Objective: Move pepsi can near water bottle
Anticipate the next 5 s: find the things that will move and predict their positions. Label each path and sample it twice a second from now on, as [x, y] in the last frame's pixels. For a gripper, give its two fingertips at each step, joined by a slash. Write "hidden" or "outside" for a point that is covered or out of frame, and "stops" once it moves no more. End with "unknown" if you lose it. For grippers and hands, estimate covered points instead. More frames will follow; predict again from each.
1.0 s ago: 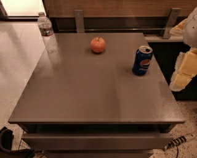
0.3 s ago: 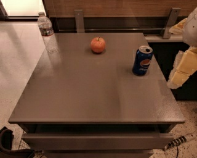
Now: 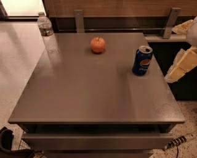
blue Pepsi can: [143, 61] [143, 61] [143, 61] [143, 61] [143, 61] [143, 61] [143, 61] [142, 61] [138, 63] [137, 63] [136, 63]
robot gripper: [168, 80]/[173, 30] [161, 75]/[173, 34] [155, 76]/[171, 43] [152, 78]/[170, 46] [151, 77]/[170, 46] [143, 77]/[161, 50] [137, 77]/[154, 52] [135, 71]/[149, 55] [135, 66]/[143, 56] [134, 66]/[143, 56] [133, 66]/[142, 56]

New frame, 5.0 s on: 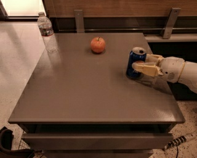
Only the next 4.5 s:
blue Pepsi can: [136, 63] [125, 51] [107, 40] [91, 39] [74, 38] [69, 40] [64, 42] [63, 43] [62, 44] [62, 42]
robot gripper: [133, 66]/[142, 56] [122, 55]/[129, 45] [104, 43]/[110, 34] [88, 42]/[94, 33] [72, 40]/[78, 31] [66, 43]/[73, 34] [61, 45]/[67, 36] [59, 46]/[66, 37] [58, 47]/[64, 38] [59, 45]/[65, 37]

